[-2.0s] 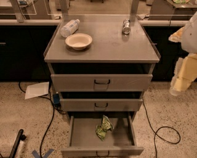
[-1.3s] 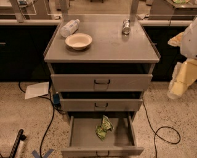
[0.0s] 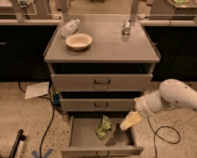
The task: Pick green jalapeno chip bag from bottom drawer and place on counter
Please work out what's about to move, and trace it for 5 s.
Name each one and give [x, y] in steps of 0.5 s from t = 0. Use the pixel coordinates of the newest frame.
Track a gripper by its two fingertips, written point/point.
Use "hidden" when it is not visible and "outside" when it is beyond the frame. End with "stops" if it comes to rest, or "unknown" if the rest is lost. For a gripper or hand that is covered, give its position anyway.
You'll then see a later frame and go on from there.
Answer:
robot gripper: [122, 128]/[123, 123] [122, 132]/[122, 128] [118, 142]/[120, 138] [115, 141]/[117, 139] [113, 138]/[115, 138] [111, 138]/[113, 139] [107, 137]/[110, 139] [104, 136]/[107, 139] [102, 135]/[104, 137] [101, 135]/[104, 137] [100, 133]/[103, 136]

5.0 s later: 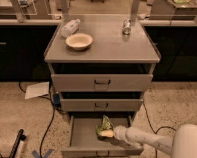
green jalapeno chip bag: [104, 128] [104, 128] [103, 127] [100, 127] [97, 128] [96, 127] [96, 127] [97, 127] [100, 126] [108, 126] [111, 125]
robot gripper: [100, 133]/[103, 136] [97, 133]/[101, 136] [93, 131]/[98, 135] [93, 130]/[97, 133] [95, 128]/[97, 130] [97, 127]/[98, 129] [98, 127]/[98, 129] [100, 127]/[100, 128] [103, 126]/[104, 126] [112, 126]/[113, 125] [115, 125]/[116, 124]

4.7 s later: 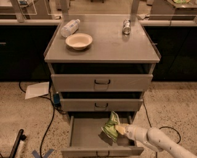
green jalapeno chip bag: [111, 127] [111, 125] [112, 123] [110, 120] [107, 117] [107, 115] [106, 99] [104, 77] [100, 61] [100, 50] [104, 40]
robot gripper: [115, 127]/[116, 125] [115, 125]/[117, 123] [116, 123]/[117, 122] [114, 121]/[116, 119] [113, 119]/[115, 117] [112, 117]/[114, 114] [112, 102]/[114, 98] [111, 80]/[113, 75] [107, 62]/[110, 57] [106, 50]/[109, 45] [110, 41]/[113, 35]

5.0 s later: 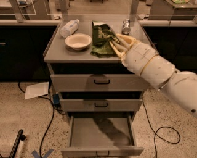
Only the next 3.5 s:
green jalapeno chip bag: [104, 40] [111, 32] [119, 24] [123, 26] [124, 30] [123, 34] [123, 36] [123, 36]
robot gripper: [110, 41]/[113, 35] [117, 32]/[120, 27] [124, 25]/[127, 20] [127, 27]/[131, 22] [128, 30]/[131, 26] [127, 34]/[131, 31] [127, 36]/[130, 32] [127, 36]/[130, 32]

